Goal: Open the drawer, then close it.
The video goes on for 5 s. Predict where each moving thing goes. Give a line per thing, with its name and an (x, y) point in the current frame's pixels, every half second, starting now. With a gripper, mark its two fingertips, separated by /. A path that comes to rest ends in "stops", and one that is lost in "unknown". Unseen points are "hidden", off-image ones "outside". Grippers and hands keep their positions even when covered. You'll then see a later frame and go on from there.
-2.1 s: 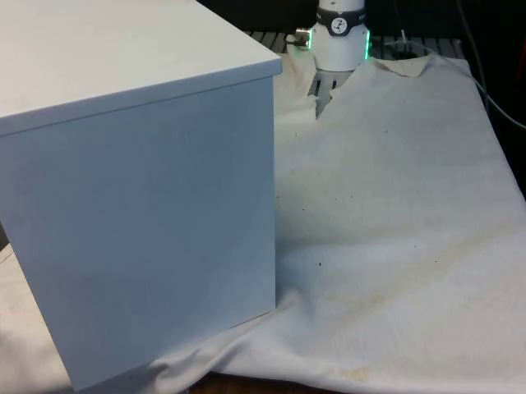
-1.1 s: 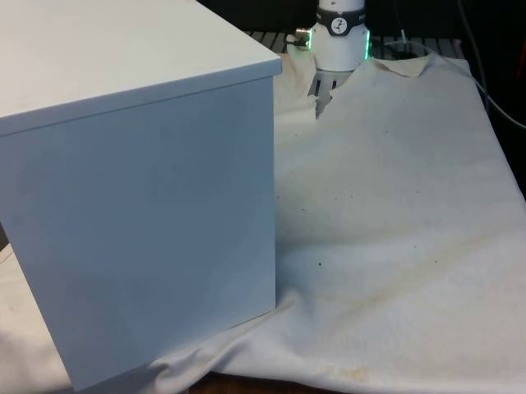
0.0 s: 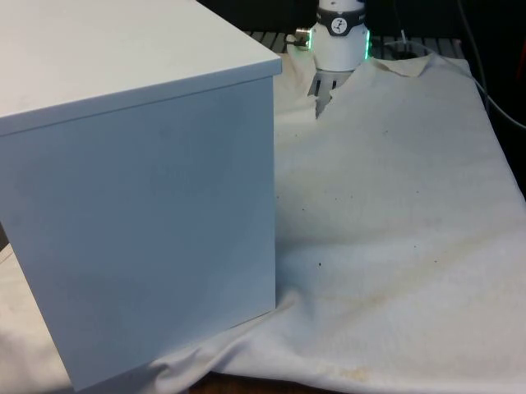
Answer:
black robot gripper: outside (354, 12)/(290, 7) (340, 17)/(279, 8) (327, 23)/(268, 10) (316, 31)/(258, 11) (305, 40)/(249, 13) (292, 50)/(236, 17) (279, 58)/(224, 23) (272, 55)/(228, 28) (262, 49)/(244, 38) (273, 47)/(258, 38)

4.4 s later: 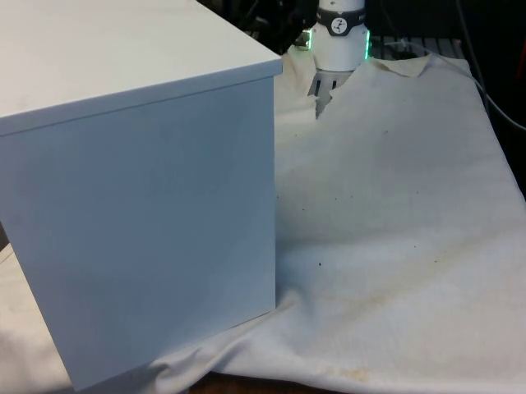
white drawer: hidden hidden (215, 72) (227, 72) (245, 71) (263, 71) (278, 70) (288, 70) (290, 69) (281, 89) (281, 89)
black robot gripper: (260, 49)/(241, 38) (271, 47)/(255, 38) (282, 45)/(269, 38) (299, 45)/(286, 38) (317, 45)/(305, 38) (334, 44)/(321, 38) (348, 45)/(336, 38) (361, 46)/(346, 38) (371, 48)/(348, 36) (388, 61)/(345, 39) (403, 82)/(362, 65)

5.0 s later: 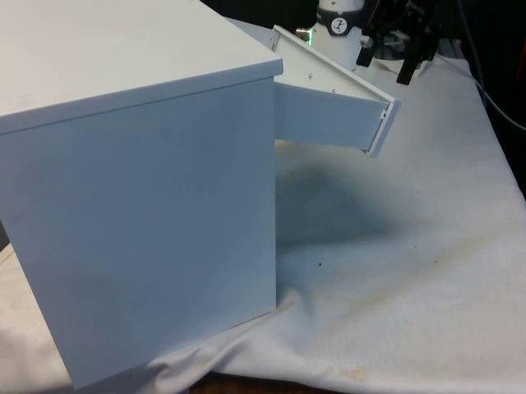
white drawer: (281, 89) (281, 89) (281, 89) (281, 89) (281, 89) (281, 89) (272, 81) (257, 71) (241, 68) (220, 70) hidden
black robot gripper: (403, 82)/(362, 65) (395, 85)/(362, 70) (387, 88)/(361, 75) (377, 88)/(359, 78) (359, 78)/(349, 71) (346, 71)/(338, 65) (332, 54)/(325, 48) (318, 34)/(311, 28) (304, 29)/(296, 21) (284, 34)/(273, 23) (264, 34)/(252, 24)

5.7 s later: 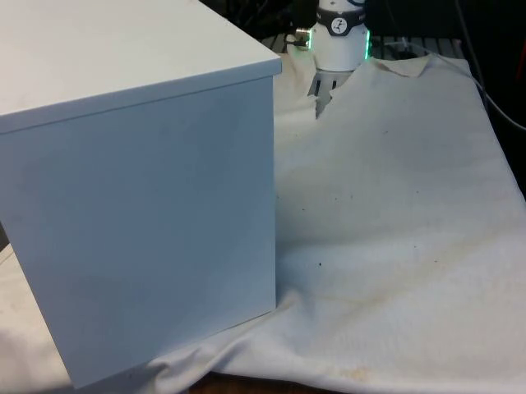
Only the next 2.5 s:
black robot gripper: (236, 34)/(225, 25) (233, 34)/(222, 25) (242, 36)/(233, 27) (266, 39)/(260, 25) (287, 37)/(282, 21) (300, 42)/(294, 29)

